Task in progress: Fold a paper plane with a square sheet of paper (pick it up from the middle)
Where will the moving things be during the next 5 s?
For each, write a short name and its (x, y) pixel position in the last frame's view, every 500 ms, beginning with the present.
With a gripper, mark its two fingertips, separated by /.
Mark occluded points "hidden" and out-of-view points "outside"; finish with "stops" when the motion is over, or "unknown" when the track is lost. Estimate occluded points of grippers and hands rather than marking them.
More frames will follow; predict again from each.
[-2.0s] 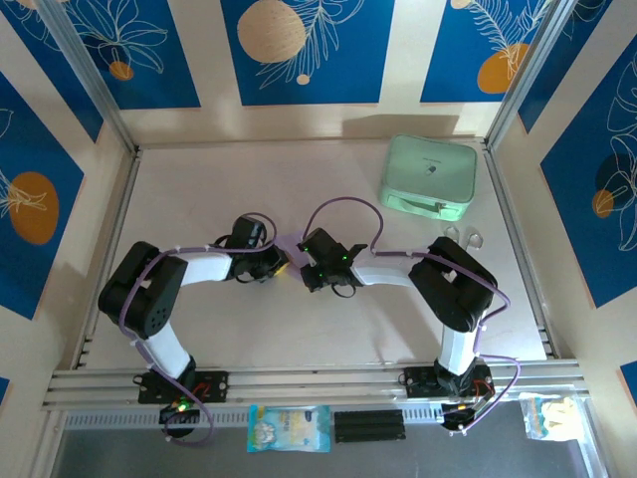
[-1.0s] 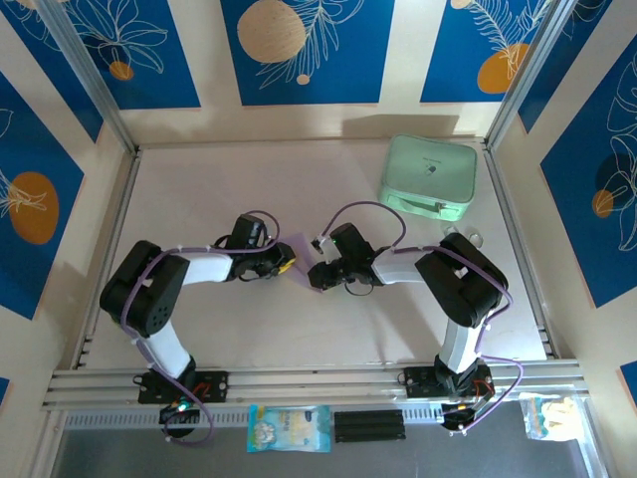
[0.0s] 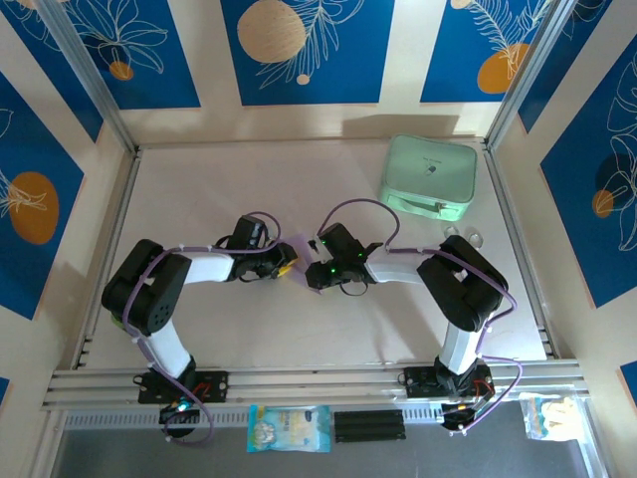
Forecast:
purple folded paper: (297, 260) (298, 261) (301, 260) (304, 259) (315, 260) (315, 259) (298, 264) stops
robot's left gripper: (290, 266)/(297, 259) (288, 266)/(295, 260) (294, 260)/(298, 256) (303, 262)/(307, 258) (305, 265)/(311, 260) (298, 263)/(303, 260) (295, 267)/(299, 264) (294, 270)/(298, 268) stops

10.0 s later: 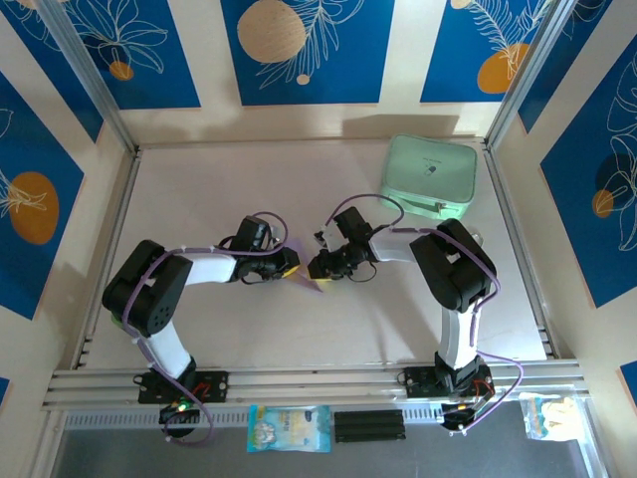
robot's left gripper: (296, 266)/(300, 263) (296, 267)/(300, 264) (296, 267)/(300, 264) (291, 260)/(295, 257) (285, 273)/(287, 271) stops
robot's right gripper: (309, 277)/(314, 277) (309, 274)/(315, 273) (308, 277)/(313, 276) (309, 278)/(310, 277) (310, 280)/(310, 280) (308, 280)/(310, 279) (304, 285)/(306, 284) (303, 287)/(304, 287) (305, 285)/(307, 284) (307, 281)/(308, 281) (307, 278)/(308, 278)

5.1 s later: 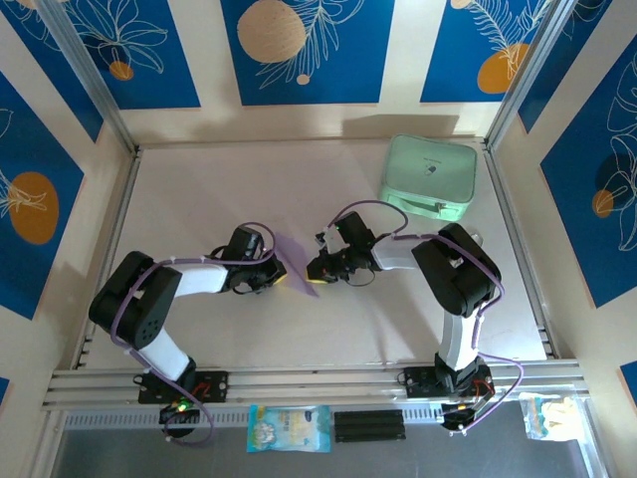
robot's left gripper: (284, 274)/(284, 274) (284, 274)/(284, 274) (285, 273)/(286, 273) (299, 258)/(300, 258) stops

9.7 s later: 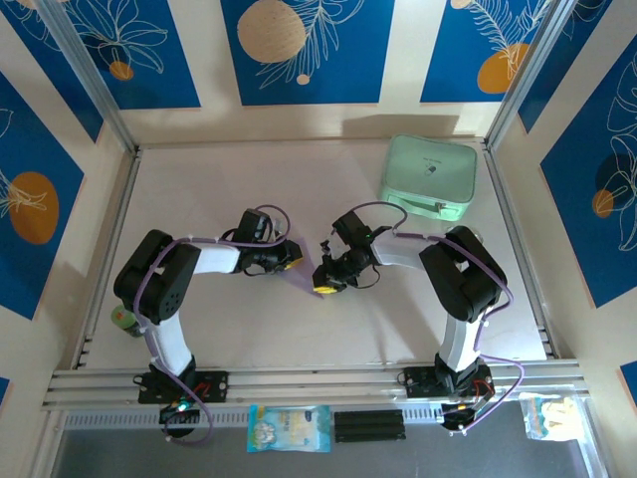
robot's left gripper: (299, 259)/(302, 256) (299, 260)/(302, 257) (299, 260)/(302, 257) (298, 260)/(302, 257) (298, 260)/(302, 258) (298, 260)/(302, 257) (298, 260)/(302, 257) (293, 242)/(298, 239) (300, 256)/(303, 253) (301, 264)/(304, 262) (300, 263)/(304, 261)

